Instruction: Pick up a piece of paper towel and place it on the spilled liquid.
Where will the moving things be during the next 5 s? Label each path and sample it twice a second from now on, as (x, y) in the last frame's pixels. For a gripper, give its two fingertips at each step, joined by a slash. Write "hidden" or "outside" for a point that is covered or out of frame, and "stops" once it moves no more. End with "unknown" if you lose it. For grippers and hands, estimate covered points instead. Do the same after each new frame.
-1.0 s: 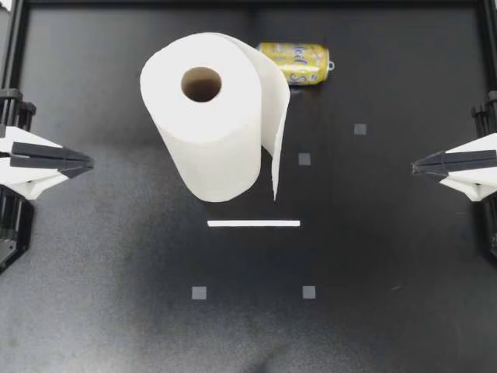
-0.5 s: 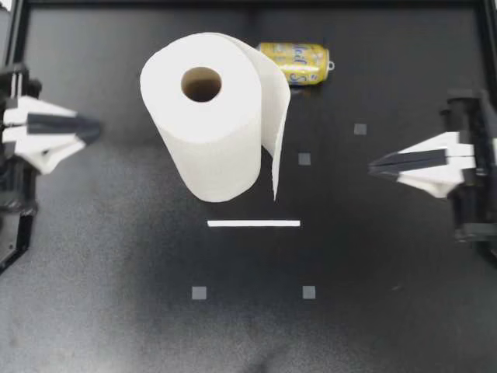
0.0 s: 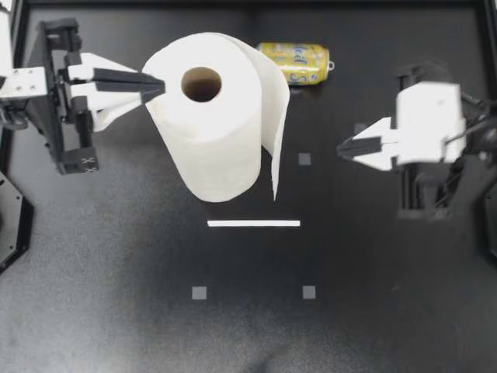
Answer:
white paper towel sheet: (272, 117) (272, 117) (272, 117) (272, 116) (274, 113) (274, 110) (270, 108) (282, 121) (312, 122) (341, 123) (365, 120)
robot's left gripper: (150, 84)/(150, 88) (164, 90)/(165, 94) (162, 77)/(162, 81) (165, 79)/(166, 83) (163, 81)/(163, 85) (158, 83)/(159, 86) (158, 83)/(159, 87) (164, 83)/(165, 86) (166, 82)/(167, 85) (159, 75)/(160, 78) (129, 51)/(130, 54)
robot's right gripper: (347, 151)/(347, 149) (333, 173)/(334, 170) (277, 208)/(304, 183) (257, 187)/(311, 153) (256, 159)/(312, 130) (265, 121)/(323, 99) (277, 118)/(278, 118) (301, 129)/(301, 129) (373, 148)/(373, 148) (394, 127)/(394, 127) (403, 87)/(403, 87)

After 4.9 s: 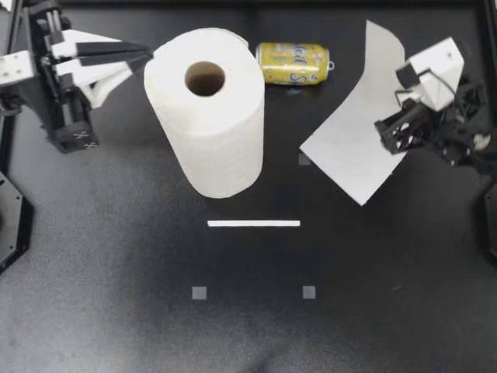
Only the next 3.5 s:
white paper towel sheet: (365, 124) (365, 103) (364, 81) (364, 69) (365, 71) stops
robot's left gripper: (138, 54)/(139, 58) (111, 48)/(112, 52) (111, 48)/(112, 52) (111, 49)/(112, 52) (111, 49)/(112, 52) (111, 48)/(112, 52) (103, 44)/(104, 48) (112, 69)/(112, 73)
robot's right gripper: (401, 94)/(401, 94) (393, 69)/(393, 69) (368, 54)/(368, 54) (372, 42)/(373, 42) (364, 43)/(400, 17) (367, 35)/(404, 6) (367, 31)/outside (364, 77)/(389, 38)

